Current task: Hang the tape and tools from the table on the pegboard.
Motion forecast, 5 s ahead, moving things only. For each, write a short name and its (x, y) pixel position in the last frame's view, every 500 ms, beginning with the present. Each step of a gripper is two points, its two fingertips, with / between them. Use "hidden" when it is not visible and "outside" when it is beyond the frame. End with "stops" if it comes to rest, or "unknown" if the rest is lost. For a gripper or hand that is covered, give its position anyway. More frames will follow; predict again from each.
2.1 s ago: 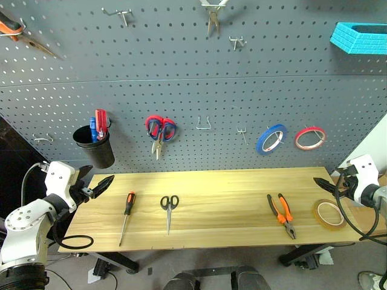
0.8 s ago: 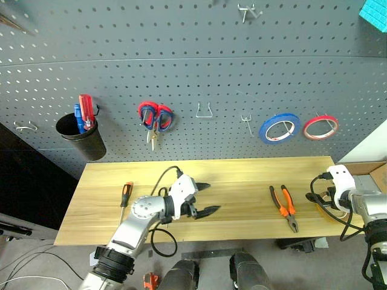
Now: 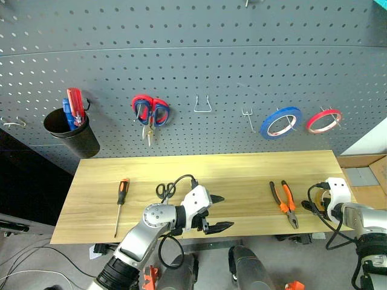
yellow tape roll: (330, 202) (322, 192) (300, 170) (264, 139) (246, 127) (239, 126) (232, 124) (232, 121) (231, 119) (232, 118) (235, 118)
orange and black pliers: (285, 204) (285, 204) (280, 200) (272, 195) (272, 196) (274, 197) (276, 199) (275, 197) (274, 194) (250, 171) (210, 133)
black-handled scissors: (166, 199) (166, 199) (162, 201) (155, 204) (154, 204) (156, 203) (158, 202) (158, 201) stops
black and orange screwdriver: (120, 205) (120, 205) (115, 210) (107, 216) (107, 216) (110, 214) (112, 212) (112, 211) (110, 209) (110, 207) (112, 206)
left gripper: (225, 199)/(235, 223) (222, 187)/(232, 210) (215, 168)/(227, 189) (200, 150)/(216, 168) (189, 150)/(205, 167) (185, 151)/(202, 168) (182, 153)/(200, 169) (186, 168)/(202, 186) (192, 183)/(206, 203) (180, 172)/(197, 191) (160, 149)/(180, 164)
right gripper: (301, 203)/(323, 200) (303, 196)/(316, 194) (286, 181)/(295, 177) (249, 156)/(257, 150) (231, 146)/(241, 139) (225, 153)/(242, 143) (220, 159)/(243, 147) (243, 186)/(261, 176) (260, 194)/(276, 187) (243, 180)/(258, 171) (207, 153)/(221, 135)

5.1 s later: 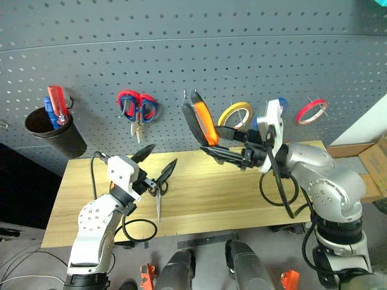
orange and black pliers: (203, 125) (187, 92) (175, 64) (179, 71) (189, 86) (197, 92) (199, 93) stops
left gripper: (155, 144)/(177, 159) (149, 138)/(174, 152) (145, 136)/(172, 149) (141, 138)/(168, 150) (138, 139)/(165, 151) (139, 145)/(164, 157) (137, 166)/(161, 176) (133, 194)/(159, 197) (149, 202)/(171, 202) (153, 199)/(167, 198) (151, 199)/(156, 199)
right gripper: (200, 147)/(214, 128) (183, 112)/(201, 95) (170, 81)/(190, 67) (168, 83)/(192, 70) (170, 90)/(199, 78) (181, 104)/(212, 91) (198, 143)/(222, 123) (197, 194)/(210, 170) (198, 197)/(211, 174) (198, 197)/(211, 174) (197, 192)/(210, 169)

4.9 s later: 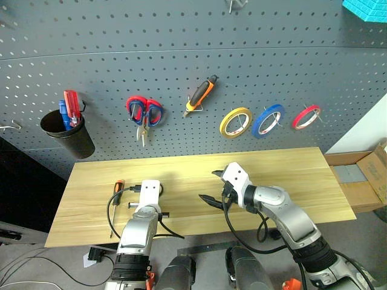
black-handled scissors: (155, 198) (154, 184) (135, 135) (134, 127) (139, 123) (141, 120) (137, 123) (139, 123) (139, 123) (142, 122) (146, 123)
black and orange screwdriver: (115, 207) (114, 207) (115, 206) (117, 205) (115, 206) (113, 208) (111, 209) (113, 207) (113, 207) (116, 205) (80, 146)
left gripper: (151, 201)/(157, 201) (150, 192)/(154, 192) (131, 142)/(138, 144) (130, 135)/(137, 137) (136, 128)/(142, 130) (134, 131)/(142, 132) (100, 170)/(126, 170) (97, 197)/(121, 197) (106, 198)/(123, 199) (115, 193)/(124, 194) (75, 136)/(87, 137)
right gripper: (199, 195)/(212, 172) (189, 181)/(202, 156) (177, 175)/(186, 140) (175, 172)/(184, 137) (172, 166)/(183, 130) (171, 163)/(184, 128) (178, 175)/(188, 143) (176, 185)/(185, 154) (177, 187)/(186, 157) (176, 186)/(185, 155) (162, 169)/(172, 135)

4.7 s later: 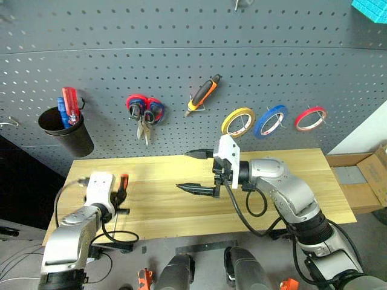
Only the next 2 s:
yellow tape roll: (238, 123) (241, 127) (242, 130) stops
orange and black pliers: (203, 95) (207, 100) (209, 103) stops
black-handled scissors: (143, 121) (147, 124) (150, 126) stops
black and orange screwdriver: (119, 204) (55, 108) (42, 82) (63, 102) (80, 118)
left gripper: (118, 192)/(125, 193) (46, 99)/(61, 99) (25, 70)/(47, 71) (37, 85)/(68, 86) (53, 82)/(91, 88)
right gripper: (176, 185)/(184, 153) (153, 158)/(164, 122) (146, 147)/(158, 110) (151, 147)/(163, 110) (158, 152)/(169, 116)

